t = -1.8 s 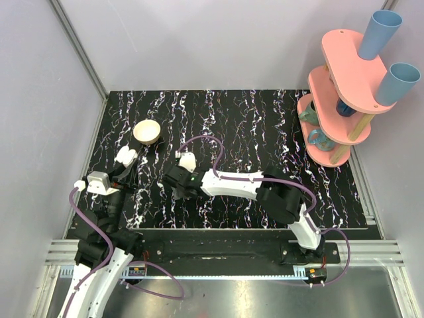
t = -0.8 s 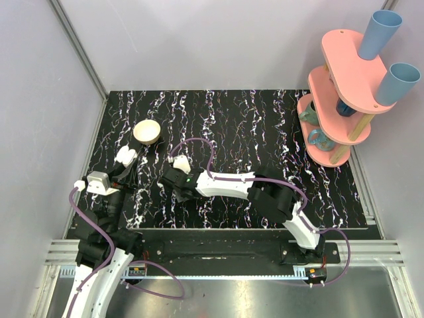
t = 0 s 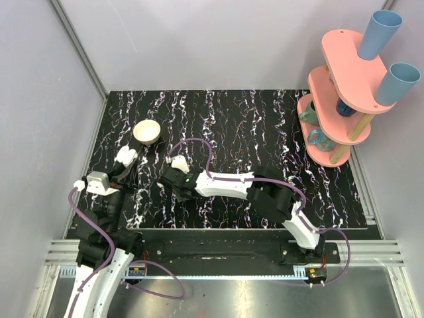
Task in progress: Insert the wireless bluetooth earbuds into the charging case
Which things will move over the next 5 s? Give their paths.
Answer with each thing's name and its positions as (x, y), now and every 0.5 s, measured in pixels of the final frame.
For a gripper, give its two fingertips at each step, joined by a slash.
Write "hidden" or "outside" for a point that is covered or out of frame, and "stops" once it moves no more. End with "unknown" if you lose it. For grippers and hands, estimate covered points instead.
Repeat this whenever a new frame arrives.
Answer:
white charging case: (127, 156) (127, 156) (127, 156) (127, 156) (126, 156) (126, 156) (126, 156) (127, 155) (128, 154) (138, 151) (159, 144)
robot's left gripper: (129, 157)/(136, 158) (129, 157)/(136, 158) (129, 157)/(136, 158) (129, 157)/(136, 158) (129, 156)/(136, 157) (129, 156)/(136, 157) (129, 156)/(136, 157) (130, 156)/(136, 157) (131, 156)/(138, 157) (140, 153)/(146, 155) (162, 144)/(166, 148)
robot's right gripper: (183, 195)/(190, 192) (183, 195)/(190, 192) (182, 195)/(189, 192) (182, 195)/(189, 191) (182, 195)/(189, 192) (183, 195)/(190, 192) (183, 195)/(189, 192) (184, 195)/(189, 192) (187, 192)/(190, 191) (190, 159)/(193, 158) (207, 124)/(211, 123)

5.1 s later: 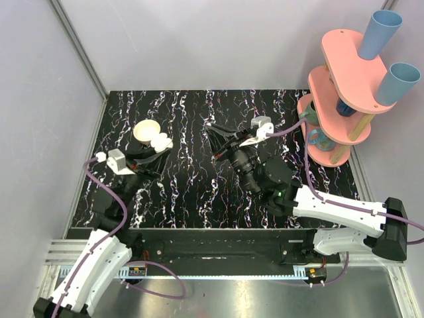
white charging case: (162, 142) (176, 141) (184, 140) stops
white earbud: (209, 124) (197, 129) (186, 135) (182, 139) (182, 139) (182, 139) (182, 139) (182, 140) (182, 141) hidden hidden
robot's left gripper: (165, 144)/(170, 147) (185, 146)/(189, 150) (189, 141)/(193, 146) (191, 142)/(195, 147) (191, 142)/(195, 147) (189, 141)/(193, 146) stops
robot's right gripper: (206, 125)/(210, 124) (195, 128)/(198, 125) (186, 135)/(189, 132) (180, 140)/(183, 137) (180, 141)/(183, 138) (181, 140)/(184, 138) (180, 141)/(184, 138) (180, 142)/(183, 139) (180, 143)/(184, 140) (177, 147)/(184, 140) (173, 149)/(186, 137)

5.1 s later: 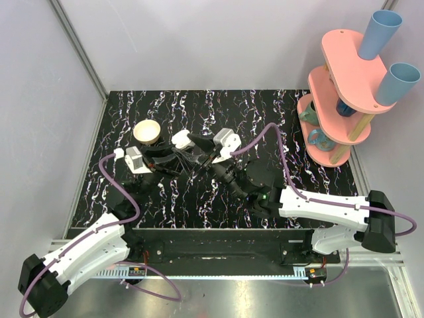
white charging case: (183, 139) (181, 142) (185, 146) (187, 153) (193, 156) (199, 158) (197, 158) (199, 157) (203, 161) (209, 169) (212, 174)
robot's left gripper: (186, 141)/(191, 145) (185, 143)/(189, 147) (188, 148)/(192, 152) (191, 154)/(195, 159) (200, 158)/(203, 164) (202, 160)/(205, 166) (198, 156)/(202, 162) (198, 155)/(202, 160) (208, 166)/(211, 168) (210, 173)/(213, 173) (213, 179)/(216, 178)
robot's right gripper: (173, 148)/(187, 134) (181, 140)/(198, 125) (192, 123)/(220, 112) (197, 125)/(217, 118) (190, 137)/(209, 131) (189, 139)/(209, 134) (189, 140)/(209, 135) (197, 137)/(218, 133) (234, 129)/(258, 130) (235, 137)/(259, 139) (231, 140)/(254, 142)

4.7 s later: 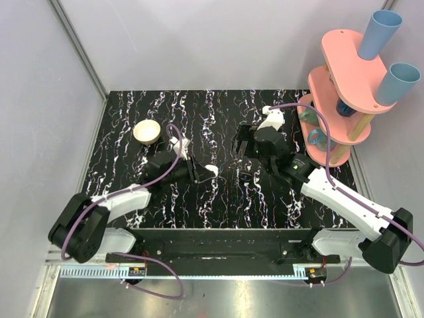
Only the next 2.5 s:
white charging case: (211, 171) (212, 176) (213, 180) (211, 181) (208, 181) (207, 181)
robot's left gripper: (212, 174)/(215, 174) (214, 180)/(217, 180) (215, 183)/(217, 182) (211, 184)/(215, 183) (202, 182)/(211, 180) (175, 161)/(194, 160)

